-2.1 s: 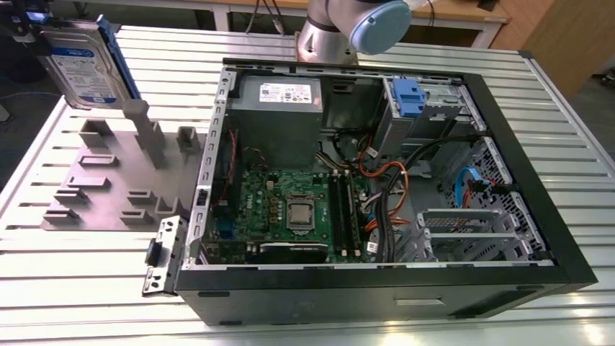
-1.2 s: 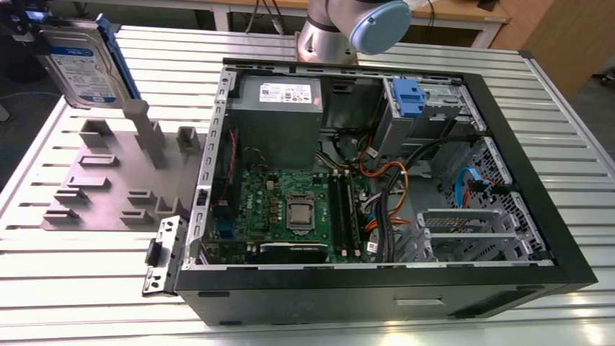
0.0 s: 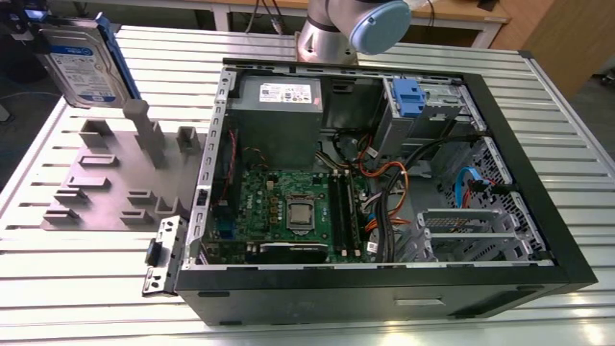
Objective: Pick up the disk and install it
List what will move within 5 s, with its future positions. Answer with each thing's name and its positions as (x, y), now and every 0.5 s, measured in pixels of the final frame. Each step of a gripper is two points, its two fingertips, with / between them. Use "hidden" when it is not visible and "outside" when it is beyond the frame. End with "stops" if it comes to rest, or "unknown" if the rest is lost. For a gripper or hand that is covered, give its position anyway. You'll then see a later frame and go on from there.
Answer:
hard disk in blue caddy: (87, 63) (87, 62) (86, 60) (85, 58) (83, 55) (82, 53) (81, 52) stops
gripper: (54, 39)/(45, 51) (54, 39)/(44, 50) (52, 36)/(43, 47) (51, 33)/(41, 45) (49, 30)/(39, 42) (48, 28)/(37, 39) (46, 26)/(36, 37) stops

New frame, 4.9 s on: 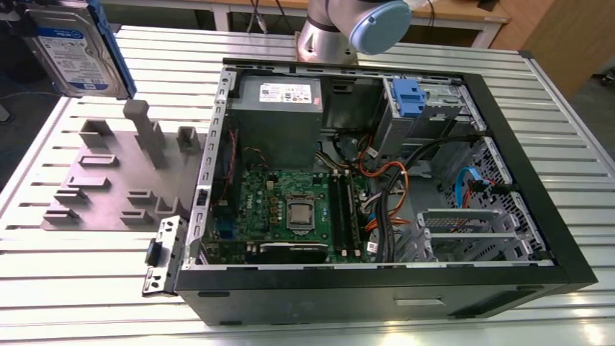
hard disk in blue caddy: (80, 49) (78, 47) (77, 46) (76, 44) (75, 42) (74, 41) (73, 40) stops
gripper: (44, 23)/(33, 34) (42, 20)/(32, 32) (41, 19)/(31, 30) (40, 17)/(29, 28) (39, 15)/(28, 26) (38, 13)/(27, 24) (37, 12)/(26, 23) stops

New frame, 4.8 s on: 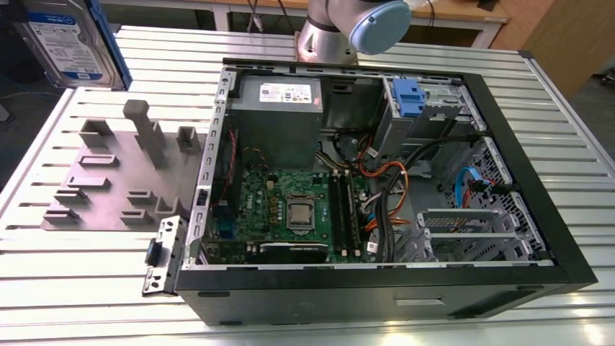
gripper: (35, 8)/(24, 20) (35, 8)/(23, 19) (34, 7)/(23, 18) (34, 6)/(22, 17) (33, 6)/(22, 17) (33, 5)/(21, 16) (31, 3)/(19, 14) (31, 2)/(19, 13) (30, 1)/(18, 12) stops

